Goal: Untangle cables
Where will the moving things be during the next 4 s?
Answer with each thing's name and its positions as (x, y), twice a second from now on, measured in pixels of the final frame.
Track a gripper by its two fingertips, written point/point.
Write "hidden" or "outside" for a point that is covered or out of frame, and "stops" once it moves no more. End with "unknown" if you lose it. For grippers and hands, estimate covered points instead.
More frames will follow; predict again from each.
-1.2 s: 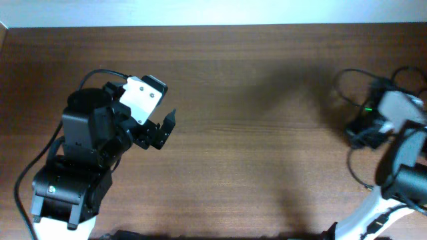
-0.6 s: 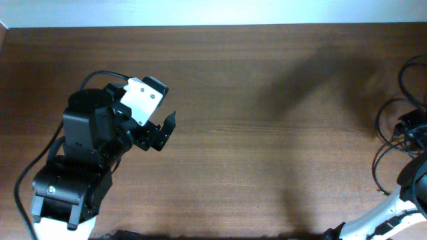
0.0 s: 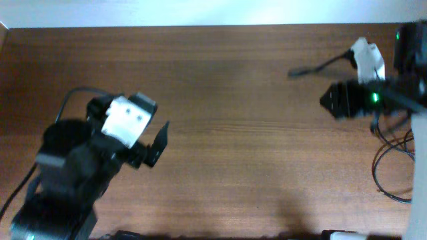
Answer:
robot's left gripper: (124, 97)/(166, 123) (101, 134)/(151, 160) (101, 134)/(151, 161) (102, 135)/(151, 161) (104, 137)/(152, 164) (104, 136)/(153, 162) (151, 123)/(185, 137) (119, 131)/(160, 142) (119, 146)/(155, 147)
robot's right gripper: (323, 105)/(347, 99) outside outside (321, 142)/(361, 138) (322, 145)/(356, 148) (299, 149)/(333, 144) stops

